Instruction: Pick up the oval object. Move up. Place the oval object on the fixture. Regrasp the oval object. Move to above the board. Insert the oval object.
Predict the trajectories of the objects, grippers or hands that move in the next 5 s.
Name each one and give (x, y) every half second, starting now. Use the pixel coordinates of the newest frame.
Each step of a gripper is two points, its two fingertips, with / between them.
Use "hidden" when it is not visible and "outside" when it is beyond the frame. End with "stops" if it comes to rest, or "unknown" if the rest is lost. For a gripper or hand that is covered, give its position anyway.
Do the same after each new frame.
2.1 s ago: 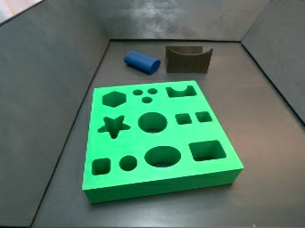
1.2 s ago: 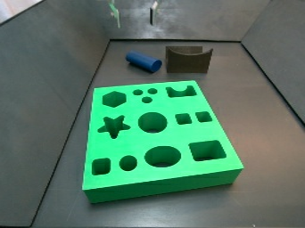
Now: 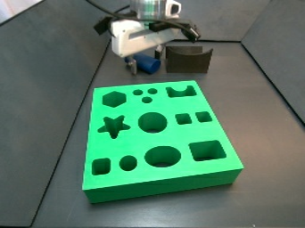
blue oval peg: (142, 63) (144, 63) (146, 63) (147, 63) (148, 44) (149, 26) (148, 5) (160, 2) (175, 3) (187, 2) (193, 1)
gripper: (157, 64)/(137, 73) (152, 67)/(143, 71) (155, 66)/(146, 71) (156, 66)/(147, 70) (158, 51)/(148, 55) (159, 33)/(149, 37) (159, 9)/(148, 13) (170, 9)/(157, 11) (183, 10)/(168, 11) (195, 11)/(179, 11) (201, 7)/(187, 8)

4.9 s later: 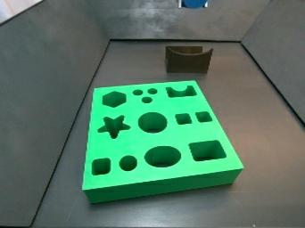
blue oval peg: (193, 1) (190, 1) (191, 3) (189, 22) (188, 45) (188, 51) stops
gripper: (201, 8)/(186, 8) (202, 6)/(187, 7) (202, 6)/(187, 7) (199, 28)/(185, 28) (196, 51)/(184, 51) (204, 55)/(176, 54) (209, 38)/(179, 36) (214, 16)/(182, 13) (219, 3)/outside (218, 3)/outside (216, 2)/outside

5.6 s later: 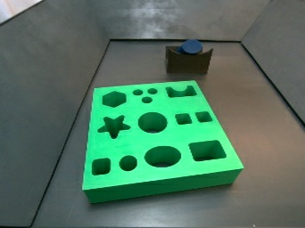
blue oval peg: (188, 52) (188, 52) (188, 52) (188, 52) (188, 52) (188, 49) (190, 35) (193, 21) hidden hidden hidden
gripper: outside outside outside (204, 23)/(174, 22) (201, 42)/(173, 43) (196, 51)/(180, 51) (198, 38)/(185, 39) (201, 15)/(186, 14) outside outside outside

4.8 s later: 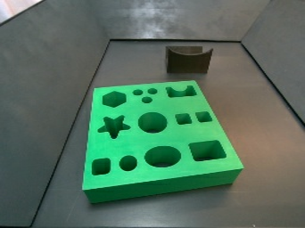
blue oval peg: hidden hidden (155, 0) (151, 1) (149, 3) (152, 8) (152, 25) (153, 49) (157, 72) (161, 91) (166, 110)
gripper: outside outside outside outside outside outside (174, 8)/(137, 6) (173, 42)/(137, 40) (178, 69)/(144, 69) (183, 91)/(151, 91) (183, 105)/(153, 105)

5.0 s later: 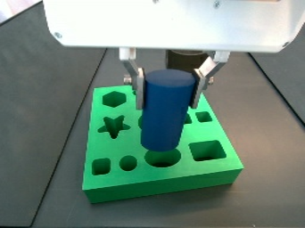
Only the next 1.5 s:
blue oval peg: (166, 110) (164, 123) (165, 133) (166, 135)
gripper: (183, 105)/(153, 105) (178, 120)/(150, 122) (180, 124)/(153, 126) (181, 133)/(156, 134)

